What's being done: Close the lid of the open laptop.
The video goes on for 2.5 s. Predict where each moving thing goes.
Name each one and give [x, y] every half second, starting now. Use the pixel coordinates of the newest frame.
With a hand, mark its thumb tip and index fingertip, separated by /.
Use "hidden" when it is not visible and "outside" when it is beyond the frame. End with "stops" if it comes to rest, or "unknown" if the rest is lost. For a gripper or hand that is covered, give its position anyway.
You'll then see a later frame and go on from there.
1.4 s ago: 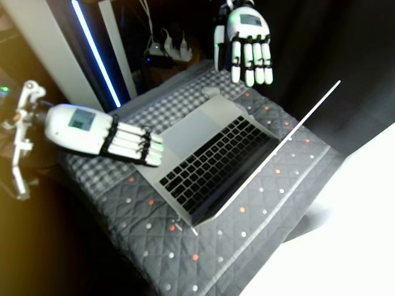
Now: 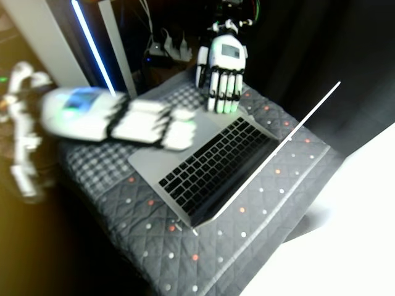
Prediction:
silver laptop: [225, 154] [225, 154] [225, 154] [221, 151] [210, 141] [204, 140]
left robot hand: [163, 105]/[195, 115] [204, 92]/[251, 99] [232, 137]/[293, 162] [223, 128]/[269, 163] [197, 110]/[227, 134] [176, 110]/[195, 125]
right robot hand: [198, 86]/[210, 111] [196, 85]/[209, 110] [195, 88]/[207, 112] [193, 87]/[207, 110] [201, 80]/[214, 98] [224, 55]/[232, 66]

